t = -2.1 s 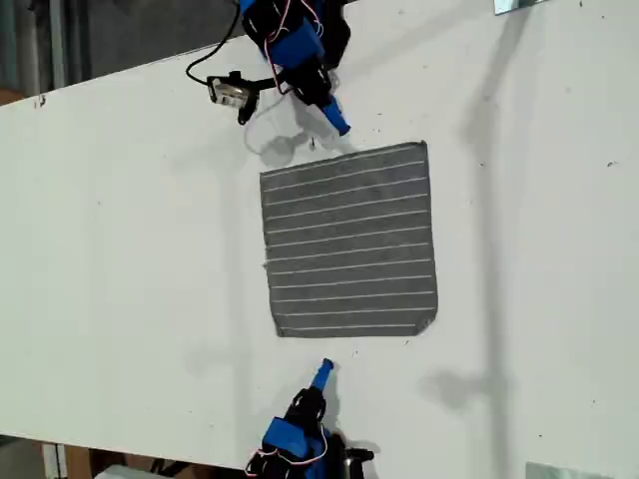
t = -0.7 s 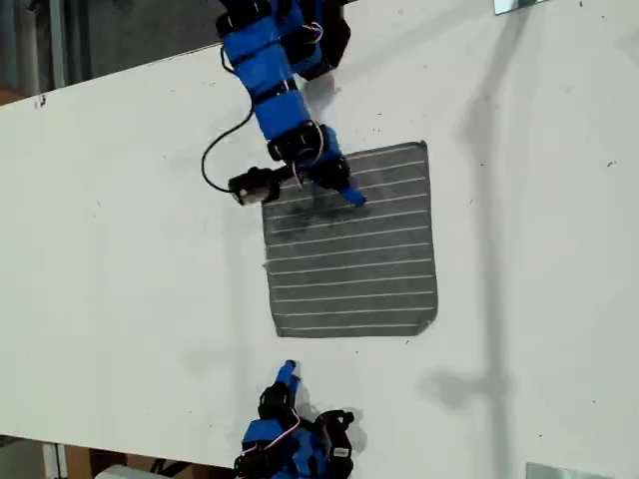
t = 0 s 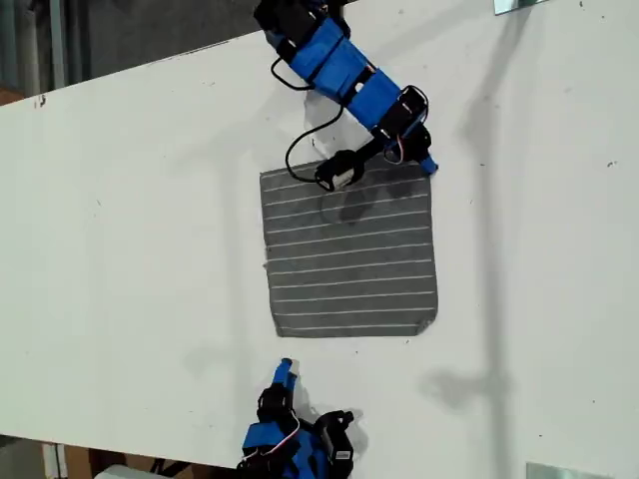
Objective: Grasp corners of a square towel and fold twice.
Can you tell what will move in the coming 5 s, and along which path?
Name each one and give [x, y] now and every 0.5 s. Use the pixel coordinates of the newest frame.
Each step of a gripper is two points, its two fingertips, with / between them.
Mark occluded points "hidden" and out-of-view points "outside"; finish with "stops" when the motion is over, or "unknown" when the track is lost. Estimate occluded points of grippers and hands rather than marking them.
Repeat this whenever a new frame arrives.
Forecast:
gray striped towel: [350, 243] [350, 242] [349, 242] [350, 241] [350, 241] [354, 244] [357, 248] [350, 254] [334, 259] [324, 260] [319, 260]
robot's left gripper: [292, 371]/[290, 362] [293, 371]/[291, 362] [338, 367]/[340, 354] [398, 336]/[404, 319] [425, 327]/[433, 310] [440, 311]/[444, 305] [438, 310]/[438, 309] [416, 314]/[416, 314] [360, 320]/[360, 320] [331, 340]/[331, 340] [307, 339]/[307, 338]
robot's right gripper: [399, 127]/[417, 157] [403, 140]/[404, 142] [400, 141]/[401, 142] [400, 139]/[401, 140] [401, 139]/[402, 140] [403, 141]/[404, 142] [396, 139]/[397, 140] [370, 151]/[370, 152] [313, 189]/[314, 190] [280, 192]/[280, 193] [275, 189]/[275, 190]

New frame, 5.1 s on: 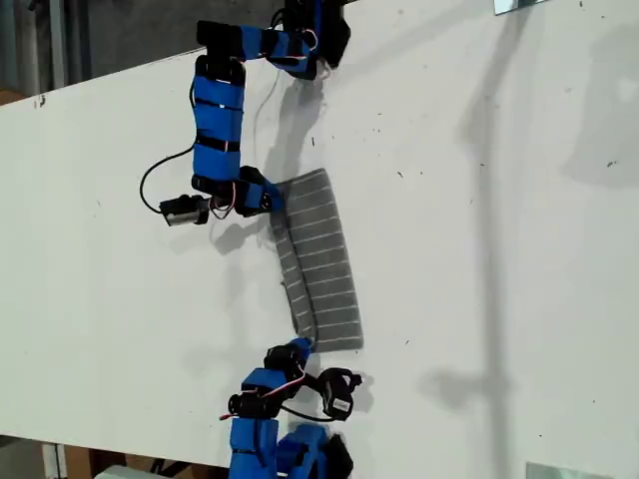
gray striped towel: [318, 259] [319, 261] [319, 261] [321, 263] [321, 262] [317, 249] [309, 196] [311, 177] [313, 215] [312, 220] [312, 221]
robot's left gripper: [307, 339]/[307, 339] [323, 347]/[323, 347] [344, 342]/[344, 342] [348, 341]/[349, 332] [331, 355]/[333, 340] [326, 369]/[326, 355] [322, 369]/[321, 355] [292, 369]/[289, 356] [281, 374]/[276, 362] stops
robot's right gripper: [276, 189]/[276, 190] [295, 181]/[296, 182] [311, 169]/[312, 169] [316, 161]/[329, 187] [300, 163]/[315, 195] [298, 164]/[301, 170] [302, 116]/[303, 117] [294, 116]/[294, 117] [286, 190]/[286, 191] [291, 220]/[295, 229] [267, 192]/[274, 219]

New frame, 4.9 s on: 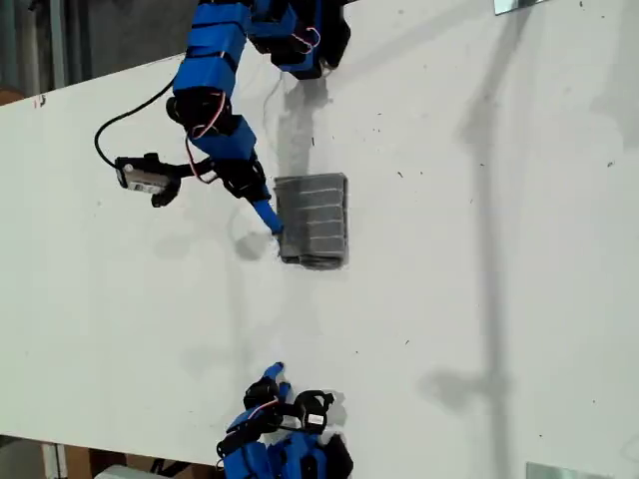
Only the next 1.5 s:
robot's left gripper: [283, 376]/[280, 363] [283, 376]/[280, 363] [301, 369]/[298, 358] [313, 366]/[312, 358]
robot's right gripper: [264, 202]/[272, 229] [317, 144]/[317, 170] [331, 123]/[327, 144] [315, 124]/[313, 140]

